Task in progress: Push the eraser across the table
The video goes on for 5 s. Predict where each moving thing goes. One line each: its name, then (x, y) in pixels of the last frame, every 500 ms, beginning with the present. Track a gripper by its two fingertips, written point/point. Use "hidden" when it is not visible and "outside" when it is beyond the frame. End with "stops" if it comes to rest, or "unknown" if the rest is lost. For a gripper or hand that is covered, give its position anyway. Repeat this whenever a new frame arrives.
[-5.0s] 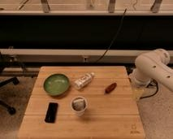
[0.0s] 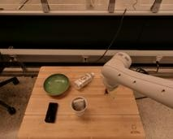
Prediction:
robot's right gripper: (111, 99)/(101, 80) (111, 98)/(100, 81) (111, 98)/(100, 80) (110, 97)/(99, 81) (109, 97)/(97, 81) (108, 96)/(95, 81) (105, 96)/(91, 82) (103, 96)/(89, 82) (100, 96)/(85, 83) (94, 98)/(77, 86) (88, 100)/(71, 90)

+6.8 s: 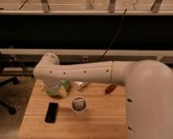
robot's right gripper: (64, 98)/(44, 94) (63, 104)/(44, 100) (64, 107)/(45, 103) (60, 107)/(50, 105) (56, 107)/(55, 106) (60, 106)/(59, 106) (59, 107)/(58, 107) (59, 108)/(58, 108) (59, 109)/(58, 108) stops

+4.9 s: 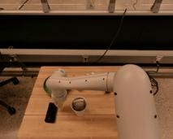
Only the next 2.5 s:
black rectangular eraser: (52, 112) (51, 113) (51, 113) (49, 114) (45, 117) (43, 119)
robot's right gripper: (60, 109)/(59, 109) (59, 110)/(58, 110) (57, 111)/(56, 111) (55, 112)/(54, 112) (49, 114)/(48, 114) (45, 116)/(44, 116)

